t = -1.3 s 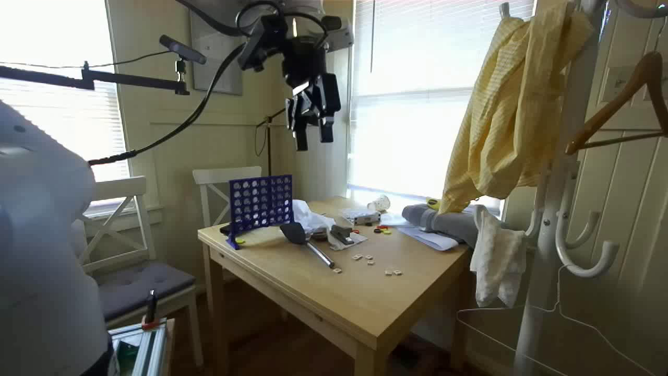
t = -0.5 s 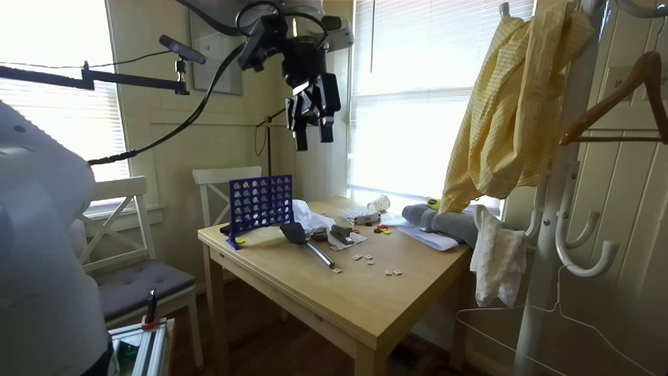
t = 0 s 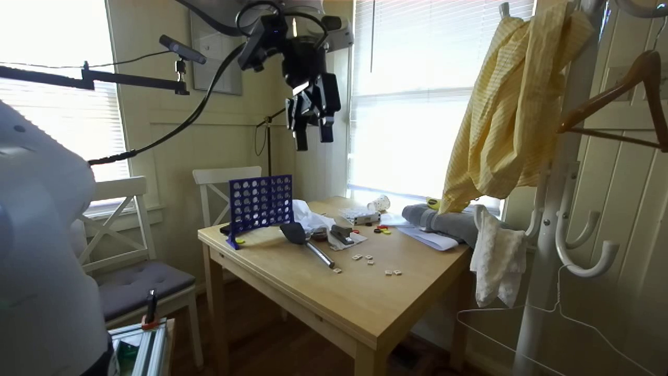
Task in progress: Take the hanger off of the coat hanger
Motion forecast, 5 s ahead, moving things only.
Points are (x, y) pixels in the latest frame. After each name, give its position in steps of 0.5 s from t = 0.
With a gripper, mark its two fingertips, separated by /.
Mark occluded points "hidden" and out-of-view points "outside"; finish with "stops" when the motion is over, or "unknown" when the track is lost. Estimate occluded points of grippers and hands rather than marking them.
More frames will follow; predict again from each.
gripper: (328, 142)/(305, 150) (328, 142)/(305, 150) (364, 140)/(333, 159) (399, 168)/(363, 173) (404, 172)/(367, 174) (451, 195)/(410, 190) (487, 235)/(443, 221) (499, 234)/(455, 220) (542, 247)/(500, 230) (573, 263)/(531, 246) (572, 262)/(530, 246)

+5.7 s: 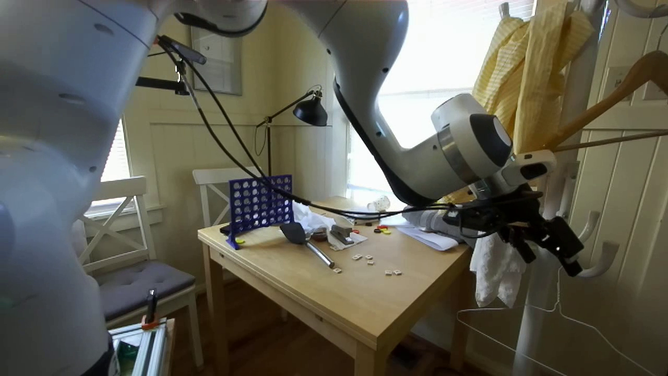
white wire hanger: (555, 334) (555, 334) (555, 335) (558, 339) (556, 338) (541, 333) (503, 335) (495, 329) (486, 327) (463, 313) (411, 279)
gripper: (572, 271)/(531, 260) (581, 271)/(541, 263) (581, 273)/(552, 268) (563, 278)/(556, 276) (560, 274)/(559, 274) (533, 264)/(532, 264) (473, 269)/(473, 269) (461, 266)/(460, 266) (469, 258)/(468, 258) (440, 252)/(440, 252) (402, 224)/(402, 224)

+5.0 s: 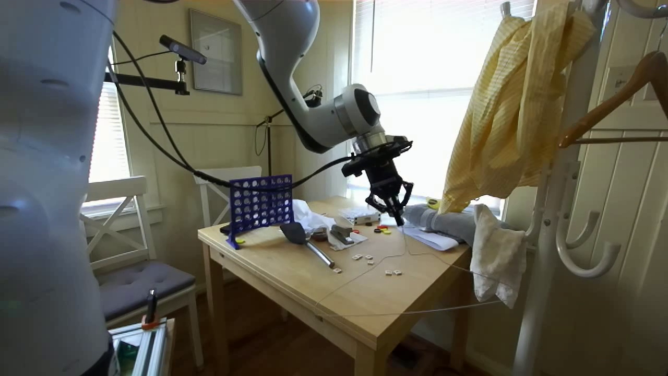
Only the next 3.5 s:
white wire hanger: (411, 279) (389, 258) (379, 244) (367, 248) (382, 269) (390, 271) (393, 272) (396, 277)
gripper: (402, 224)/(402, 224) (382, 206)/(381, 206) (368, 192)/(368, 192) (364, 197)/(363, 197) (387, 225)/(386, 225) (378, 224)/(378, 224) (384, 227)/(383, 227) (382, 227)/(377, 228)

